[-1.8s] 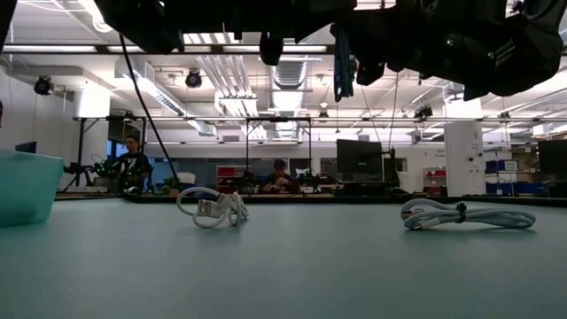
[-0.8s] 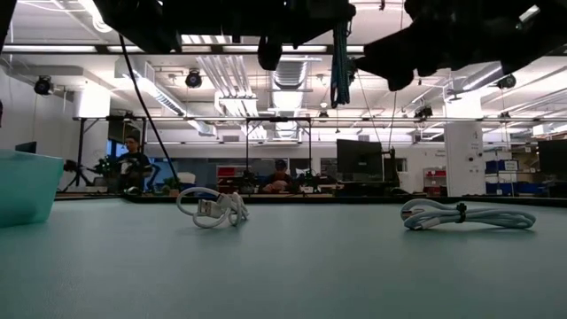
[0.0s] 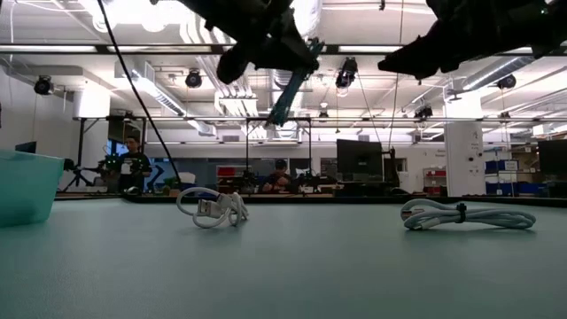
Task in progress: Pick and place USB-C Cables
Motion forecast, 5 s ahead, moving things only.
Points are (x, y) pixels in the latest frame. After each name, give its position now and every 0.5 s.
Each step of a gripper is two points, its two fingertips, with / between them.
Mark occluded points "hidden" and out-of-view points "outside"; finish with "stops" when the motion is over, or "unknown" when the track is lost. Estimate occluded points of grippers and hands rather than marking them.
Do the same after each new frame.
blue braided cable bundle: (294, 84) (182, 68) (78, 58) (28, 76) (14, 101) (12, 113) (16, 119) (18, 121) (19, 121) (14, 132) (11, 142)
robot's left gripper: (310, 67)/(311, 66) (232, 88)/(233, 87) (110, 84)/(111, 84) (5, 80)/(7, 81) outside outside outside outside outside outside outside
robot's right gripper: (380, 46)/(374, 52) (382, 51)/(377, 55) (383, 57)/(378, 60) (383, 58)/(379, 62) (384, 59)/(379, 62) (384, 61)/(379, 64) stops

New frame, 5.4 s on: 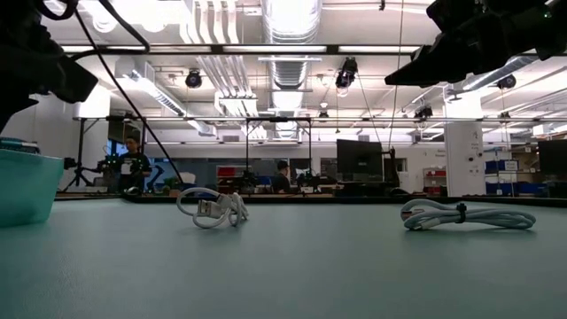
robot's left gripper: outside outside outside outside outside outside outside outside outside/(3, 71) (168, 66)/(175, 44) (215, 78)/(224, 62)

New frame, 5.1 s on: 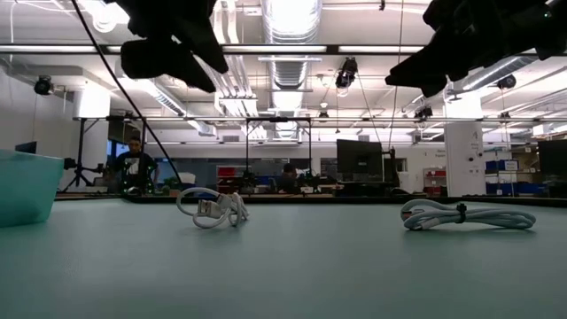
white cable bundle: (214, 208) (214, 208) (214, 208) (210, 210) (209, 210) (218, 200) (227, 170) (225, 117) (187, 64) (119, 65) (80, 49)
robot's left gripper: (214, 87)/(225, 71) (231, 138)/(247, 127) (234, 186)/(251, 183) (228, 209)/(245, 209) (225, 216)/(231, 216) (230, 210)/(232, 210) (243, 179)/(245, 179) (246, 119)/(247, 118) (208, 70)/(210, 67) (151, 78)/(153, 75) (95, 72)/(97, 71)
robot's right gripper: (384, 59)/(380, 66) (385, 62)/(381, 69) (385, 63)/(382, 70) (386, 64)/(382, 70) (386, 64)/(382, 70) (385, 64)/(381, 71) (390, 64)/(386, 70) (396, 58)/(391, 64) stops

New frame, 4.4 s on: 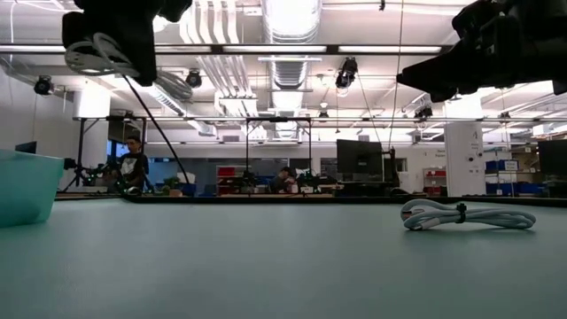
white cable bundle: (127, 68) (88, 52) (50, 31) hidden hidden hidden hidden (2, 138) hidden (5, 115) hidden
robot's left gripper: (151, 82)/(153, 80) (108, 74)/(110, 73) (60, 42)/(62, 40) outside outside outside outside outside outside outside outside
robot's right gripper: (397, 59)/(392, 65) (397, 60)/(392, 65) (396, 61)/(392, 66) (396, 59)/(392, 65) (393, 19)/(386, 27) (328, 0)/(323, 8) (313, 8)/(309, 14) (315, 9)/(311, 16) stops

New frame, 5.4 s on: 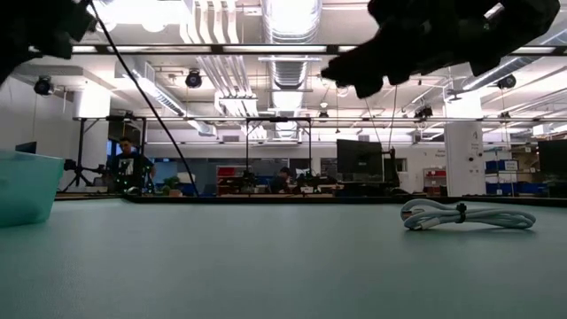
pale blue cable bundle with black tie: (467, 215) (467, 215) (467, 215) (465, 215) (462, 215) (438, 196) (399, 157) (359, 90) (318, 24) (311, 12) (311, 12)
robot's left gripper: outside (143, 70)/(129, 70) (218, 18)/(213, 20) (230, 28)/(227, 31) (232, 31)/(231, 34) (238, 24)/(238, 26) (255, 25)/(257, 24) (266, 8)/(270, 5) outside outside outside
robot's right gripper: (319, 43)/(314, 51) (376, 93)/(365, 102) (450, 132)/(438, 137) (458, 175)/(437, 177) (457, 213)/(441, 211) (447, 209)/(447, 209) (365, 130)/(365, 130) outside outside outside outside

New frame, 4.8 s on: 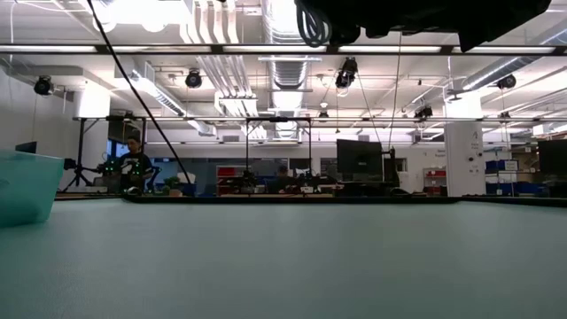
pale blue cable bundle with black tie: (311, 12) (312, 12) (260, 37) (92, 78) (36, 86) (2, 97) (2, 108) hidden hidden hidden hidden
robot's left gripper: outside outside (274, 11)/(274, 8) (136, 74)/(137, 71) outside outside outside outside outside outside (75, 103)/(68, 96)
robot's right gripper: outside outside outside outside outside outside outside outside outside outside (346, 15)/(338, 19)

